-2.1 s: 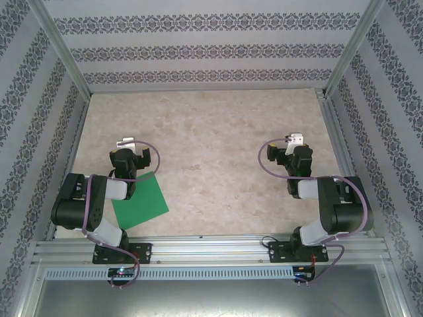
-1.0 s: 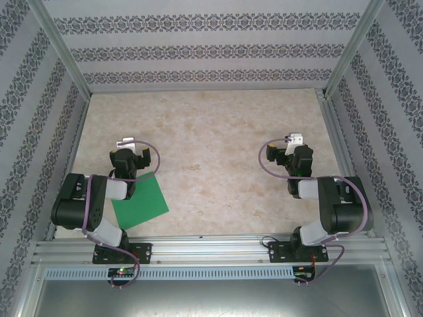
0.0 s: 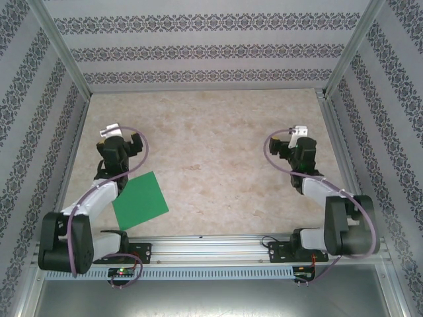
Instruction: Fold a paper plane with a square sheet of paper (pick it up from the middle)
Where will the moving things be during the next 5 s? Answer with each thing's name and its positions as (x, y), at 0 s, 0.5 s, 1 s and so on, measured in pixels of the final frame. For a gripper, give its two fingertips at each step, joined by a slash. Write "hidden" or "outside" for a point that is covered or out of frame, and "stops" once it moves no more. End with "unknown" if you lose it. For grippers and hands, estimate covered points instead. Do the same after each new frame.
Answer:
green square paper sheet: (137, 200) (137, 200) (137, 200) (147, 194) (167, 184) (182, 178) (182, 178) (190, 177) (210, 174) (226, 172) (226, 172)
robot's left gripper: (109, 141)/(133, 135) (132, 159)/(151, 147) (142, 183)/(162, 171) (148, 190)/(168, 179) (183, 174)/(202, 165) (174, 160)/(195, 151) (136, 176)/(156, 164) (135, 177)/(156, 166) (144, 175)/(164, 166) (148, 174)/(167, 165) (156, 171)/(176, 165)
robot's right gripper: (276, 138)/(298, 139) (267, 139)/(284, 149) (255, 142)/(269, 152) (256, 151)/(270, 161) (252, 156)/(266, 165) (225, 173)/(241, 177) (182, 171)/(199, 172) (179, 176)/(196, 177) (207, 171)/(225, 173) (220, 171)/(238, 173) (219, 161)/(237, 165)

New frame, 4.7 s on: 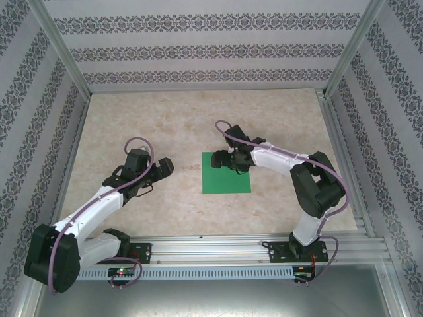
robot's left gripper: (149, 173)/(169, 165) (158, 171)/(177, 165) (154, 160)/(174, 154) (158, 162)/(177, 155) (163, 162)/(181, 155) (172, 167)/(189, 159) stops
robot's right gripper: (216, 164)/(234, 167) (220, 163)/(238, 167) (221, 160)/(240, 163) (221, 162)/(244, 161) (218, 163)/(240, 162) (216, 169)/(238, 169) (215, 170)/(237, 170) (215, 170)/(237, 170) (216, 169)/(236, 170) (217, 169)/(234, 169) (220, 165)/(230, 165)

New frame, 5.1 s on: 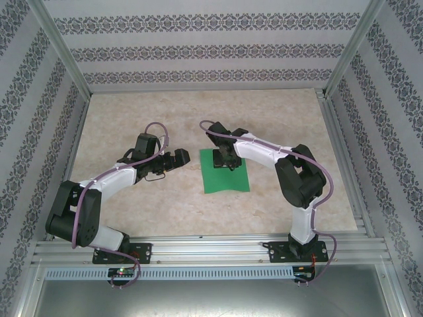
green square paper sheet: (225, 170) (224, 172) (224, 172) (225, 171) (211, 166) (200, 163) (205, 166) (208, 169) (210, 170) stops
robot's right gripper: (220, 165)/(229, 164) (215, 167)/(234, 167) (215, 170)/(234, 169) (220, 169)/(229, 168) (212, 158)/(218, 160) (203, 160)/(209, 165) (208, 162)/(220, 168) (211, 165)/(223, 171) (211, 165)/(218, 169) (215, 167)/(222, 169) (215, 168)/(226, 170)

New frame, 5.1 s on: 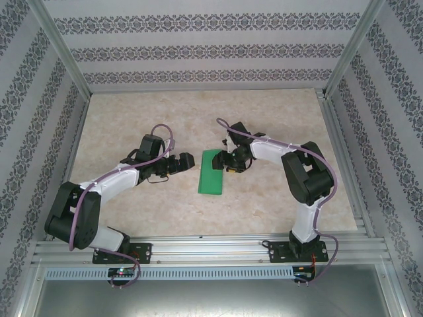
robot's left gripper: (178, 169)/(194, 163) (178, 169)/(194, 164) (177, 170)/(194, 165) (177, 171)/(194, 165) (177, 171)/(194, 165) (177, 171)/(194, 165) (178, 171)/(194, 165) (194, 168)/(195, 167) (204, 168)/(204, 168) (204, 172)/(205, 171) (204, 172)/(205, 172)

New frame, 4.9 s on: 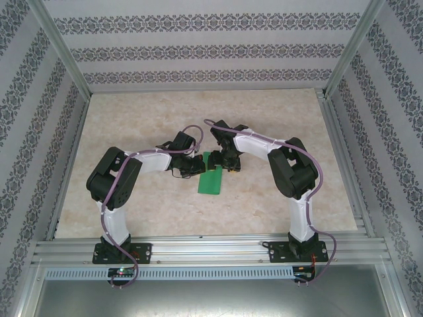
robot's left gripper: (204, 172)/(205, 172) (204, 172)/(205, 172) (204, 173)/(206, 172) (188, 164)/(193, 163) (188, 168)/(193, 166) (189, 169)/(194, 168) (202, 170)/(202, 169) (206, 173)/(207, 173) (206, 173)/(207, 172) (195, 160)/(198, 160) (203, 168)/(203, 168)

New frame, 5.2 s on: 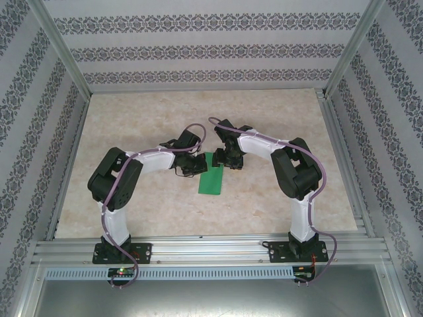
robot's right gripper: (218, 166)/(232, 168) (218, 166)/(232, 168) (222, 152)/(232, 156) (214, 163)/(215, 163) (218, 173)/(218, 173) (219, 174)/(220, 175) (218, 174)/(219, 175) (219, 177)/(220, 178) (218, 181)/(219, 182) (217, 182)/(218, 183) (216, 184)/(217, 185)

